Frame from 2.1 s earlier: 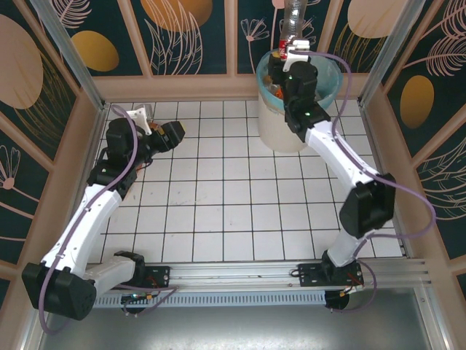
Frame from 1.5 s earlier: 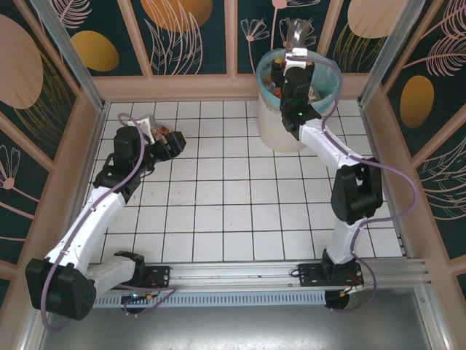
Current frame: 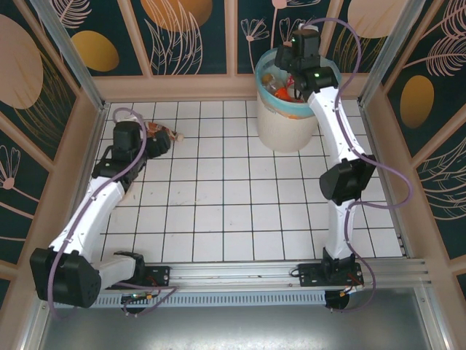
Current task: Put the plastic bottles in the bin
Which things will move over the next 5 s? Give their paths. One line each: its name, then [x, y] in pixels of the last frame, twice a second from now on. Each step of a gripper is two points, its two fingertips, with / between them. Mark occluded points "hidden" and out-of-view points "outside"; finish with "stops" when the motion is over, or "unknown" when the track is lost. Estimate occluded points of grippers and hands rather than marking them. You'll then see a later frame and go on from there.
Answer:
bottle with orange label: [125, 182] [127, 184] [130, 184] [133, 184] [136, 181] [148, 170] [160, 159] [173, 147] [192, 129] [229, 101] [288, 57]
robot's left gripper: [139, 143]/[162, 136] [108, 167]/[130, 154] [121, 188]/[141, 176] [125, 191]/[142, 180] [126, 185]/[138, 178] [155, 137]/[167, 139] [168, 140]/[178, 146] [171, 150]/[181, 156] [153, 145]/[177, 156] [123, 146]/[154, 149] [131, 146]/[160, 149]
robot's right gripper: [284, 53]/[303, 57] [226, 78]/[248, 75] [215, 107]/[236, 101] [220, 109]/[242, 104] [215, 115]/[236, 110] [190, 129]/[205, 118] [168, 145]/[178, 127] [157, 140]/[167, 128] [163, 135]/[174, 125] [224, 76]/[242, 69] [283, 38]/[305, 37]

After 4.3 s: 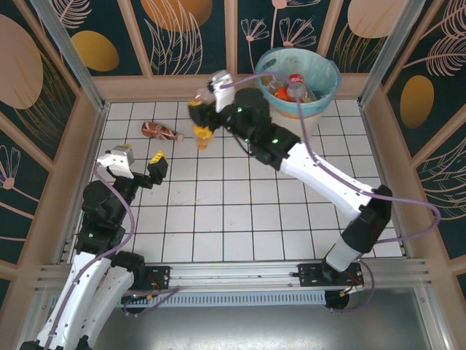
bottle with orange label: [203, 118] [267, 75] [296, 48] hidden hidden [299, 65] [300, 64] [301, 63] [300, 64] [300, 64] hidden
robot's left gripper: [130, 145]/[160, 150] [122, 147]/[153, 149] [152, 145]/[175, 150] [151, 145]/[175, 150] [152, 147]/[176, 151] [152, 147]/[176, 152] [151, 148]/[175, 151] stops
robot's right gripper: [190, 103]/[206, 94] [266, 55]/[286, 52] [309, 21]/[330, 23] [309, 46]/[327, 47] [299, 59]/[316, 58] [307, 64]/[323, 65] [285, 61]/[310, 61] [301, 56]/[316, 57] [299, 64]/[312, 65] [300, 52]/[318, 53] [296, 65]/[317, 67]

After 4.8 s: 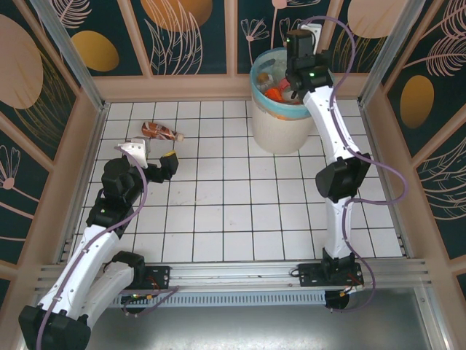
brown coffee bottle: [161, 132] [161, 132] [161, 132] [161, 132] [161, 132] [162, 132] [162, 135] [194, 114] [234, 88] [267, 73] [266, 80]
robot's left gripper: [148, 148]/[173, 151] [147, 148]/[172, 151] [147, 148]/[172, 150] [142, 123]/[168, 117] [134, 128]/[153, 113] [148, 133]/[163, 117] [154, 138]/[163, 129] [160, 104]/[169, 94] [232, 42]/[243, 36] [257, 65]/[272, 58] [249, 56]/[267, 49]
robot's right gripper: [301, 53]/[323, 55] [298, 67]/[316, 69] [286, 73]/[305, 76] [291, 61]/[315, 65] [252, 144]/[271, 142] [254, 155]/[271, 152] [255, 161]/[273, 158] [261, 157]/[278, 154] [299, 146]/[316, 146] [302, 151]/[319, 151] [294, 151]/[310, 152]

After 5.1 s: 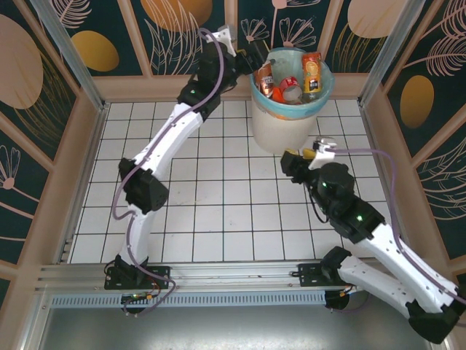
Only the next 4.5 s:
robot's left gripper: [244, 51]/[262, 44] [168, 93]/[194, 88] [145, 120]/[170, 115] [148, 128]/[174, 123] [152, 127]/[177, 122] [153, 128]/[179, 123] [139, 129]/[169, 120] [111, 165]/[137, 153] [120, 166]/[145, 159] [120, 163]/[145, 156]
robot's right gripper: [286, 150]/[303, 151] [267, 109]/[286, 109] [259, 60]/[270, 60] [258, 66]/[272, 65] [309, 45]/[327, 49] [299, 63]/[315, 66] [298, 63]/[319, 67] [329, 150]/[353, 157] [327, 165]/[349, 171] [325, 161]/[350, 169]

